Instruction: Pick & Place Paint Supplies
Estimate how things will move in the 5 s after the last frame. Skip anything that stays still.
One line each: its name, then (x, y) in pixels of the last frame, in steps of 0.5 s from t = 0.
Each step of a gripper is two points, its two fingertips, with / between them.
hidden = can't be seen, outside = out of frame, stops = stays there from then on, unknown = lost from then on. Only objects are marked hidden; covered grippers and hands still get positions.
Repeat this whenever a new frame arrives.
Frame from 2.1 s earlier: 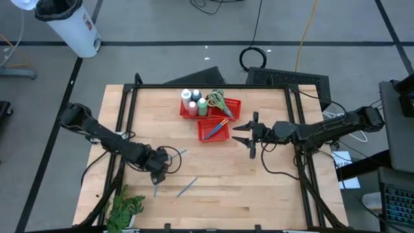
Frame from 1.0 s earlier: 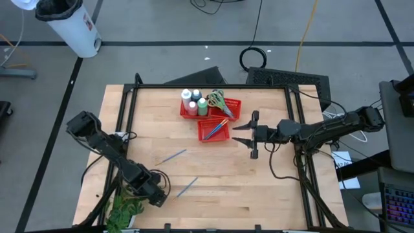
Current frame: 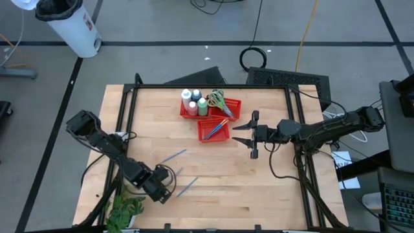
blue paintbrush: (171, 180) (183, 165) (195, 150) (204, 140) (208, 136) (213, 132) (216, 129) stops
robot's left gripper: (162, 188)/(162, 189) (172, 179)/(172, 179) (187, 163)/(187, 163) (206, 137)/(206, 137) (209, 133)/(209, 133) (207, 133)/(208, 134) (202, 128)/(205, 135) (169, 138)/(174, 147) (154, 155)/(158, 164) (156, 159)/(160, 167) (154, 160)/(158, 167)

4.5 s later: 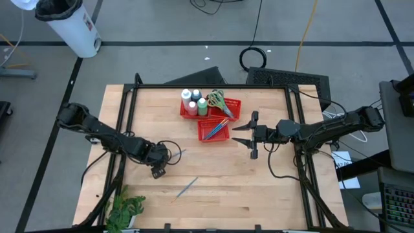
blue paintbrush: (171, 157) (171, 157) (172, 154) (180, 150) (204, 138) (213, 132) (217, 128) stops
blue paintbrush: (185, 190) (185, 190) (185, 190) (185, 190) (185, 190) (185, 190) (185, 190) (185, 190) (185, 190) (184, 185) (182, 181)
robot's left gripper: (156, 159)/(160, 167) (154, 160)/(158, 167) (160, 161)/(160, 161) (168, 157)/(168, 157) (197, 141)/(197, 141) (207, 134)/(207, 134) (207, 135)/(207, 136) (204, 133)/(207, 138) (186, 179)/(184, 188) (180, 197)/(176, 206) (179, 188)/(176, 197)

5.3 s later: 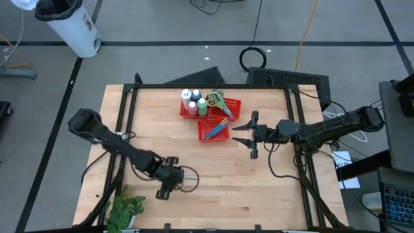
blue paintbrush: (181, 178) (182, 173) (182, 171) (184, 171) (197, 164) (214, 138) (216, 129) stops
robot's left gripper: (179, 179)/(176, 189) (172, 168)/(170, 177) (171, 168)/(170, 174) (172, 170)/(172, 171) (185, 170)/(185, 170) (207, 141)/(207, 141) (209, 133)/(209, 133) (207, 131)/(209, 134) (191, 119)/(193, 128) (164, 121)/(166, 131) (161, 124)/(162, 134)
robot's right gripper: (232, 137)/(233, 129) (232, 137)/(232, 129) (232, 137)/(232, 129) (232, 137)/(233, 129) (232, 137)/(233, 129) (232, 137)/(233, 129) (232, 137)/(233, 129) (232, 137)/(232, 129) (235, 137)/(235, 129) (251, 133)/(251, 124) (253, 129)/(254, 122)

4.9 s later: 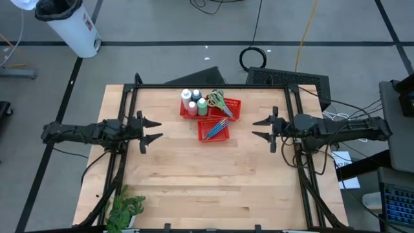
robot's right gripper: (252, 131)/(253, 124) (259, 123)/(260, 117) (263, 126)/(263, 120) (261, 133)/(261, 126) stops

